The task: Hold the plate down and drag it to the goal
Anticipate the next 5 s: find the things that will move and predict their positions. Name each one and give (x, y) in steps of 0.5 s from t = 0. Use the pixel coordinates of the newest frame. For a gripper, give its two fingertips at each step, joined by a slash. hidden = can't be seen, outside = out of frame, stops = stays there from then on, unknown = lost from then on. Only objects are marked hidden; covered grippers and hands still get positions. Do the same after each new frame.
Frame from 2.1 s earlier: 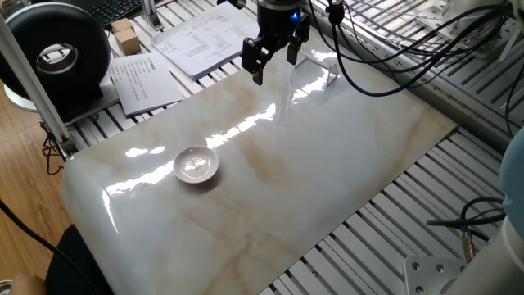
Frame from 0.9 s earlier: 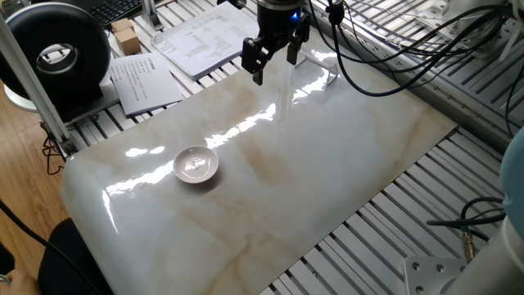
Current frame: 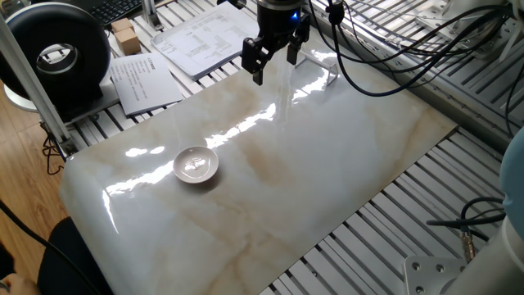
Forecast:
gripper: (259, 82)/(290, 64) (275, 79)/(276, 78) (284, 82)/(285, 82) (287, 82)/(287, 82) (287, 80)/(287, 80) (286, 79)/(286, 79) (281, 81)/(281, 81) (269, 81)/(270, 81) (255, 80)/(258, 79) (240, 85)/(252, 78) (230, 90)/(243, 83)

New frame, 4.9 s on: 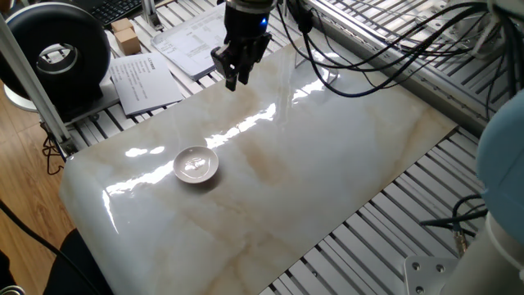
gripper: (229, 89)/(242, 82) (233, 94)/(246, 86) (226, 107)/(241, 98) (208, 120)/(224, 110) (204, 133)/(220, 123) (206, 147)/(221, 137) (202, 154)/(217, 144) (205, 152)/(219, 142) (205, 151)/(219, 141) (202, 153)/(214, 145) (203, 154)/(215, 145)

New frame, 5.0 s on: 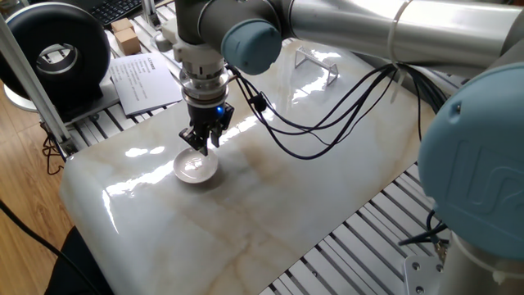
small white ceramic plate: (196, 165) (196, 165) (196, 165) (196, 165) (192, 165) (195, 164) (201, 161) (196, 158) (211, 150) (217, 146) (230, 140)
gripper: (203, 154)/(215, 145) (203, 155)/(212, 149) (205, 154)/(213, 148) (205, 154)/(214, 149) (207, 154)/(207, 154) (210, 151)/(211, 151) (214, 145)/(214, 145) (207, 141)/(207, 140) (216, 132)/(216, 132) (222, 129)/(223, 129) (239, 122)/(240, 121)

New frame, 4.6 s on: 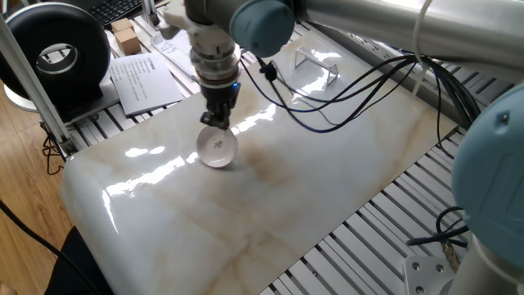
small white ceramic plate: (217, 146) (233, 139) (248, 132) (257, 128) (256, 127) (257, 124) (253, 124) (252, 125) (257, 125) (254, 131) (258, 129)
gripper: (224, 128)/(224, 128) (242, 121)/(242, 120) (258, 110)/(258, 110) (265, 104)/(265, 103) (259, 107)/(259, 107) (263, 102)/(263, 101) (256, 104)/(256, 104) (256, 106)/(256, 105) (261, 107)/(261, 106) (260, 113)/(261, 112) (263, 111)/(263, 110)

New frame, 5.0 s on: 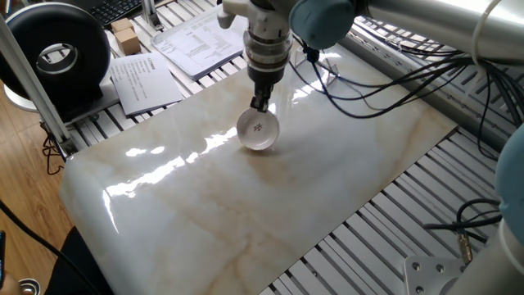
small white ceramic plate: (258, 129) (268, 117) (278, 106) (284, 99) (283, 100) (282, 101) (289, 93) (290, 93) (298, 85) (300, 79) (300, 76)
gripper: (263, 111)/(263, 110) (275, 98)/(275, 98) (280, 89)/(280, 89) (286, 82)/(286, 81) (284, 87)/(284, 87) (284, 86)/(284, 85) (290, 76)/(290, 75) (292, 79)/(292, 78) (299, 71)/(299, 70) (304, 58)/(304, 57) (302, 59)/(302, 59)

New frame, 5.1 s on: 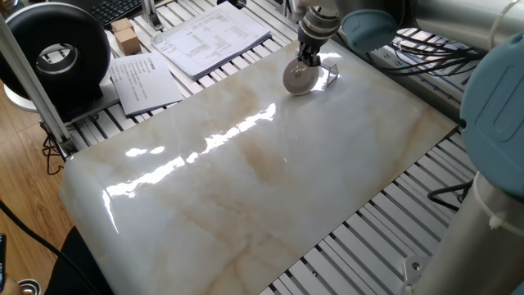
gripper: (302, 60)/(301, 59) (302, 64)/(302, 63) (305, 66)/(305, 65) (306, 68)/(304, 63) (306, 67)/(305, 62) (308, 68)/(305, 59) (311, 69)/(307, 57) (309, 69)/(305, 58) (293, 75)/(293, 74) (302, 83)/(302, 82) (314, 92)/(314, 91)

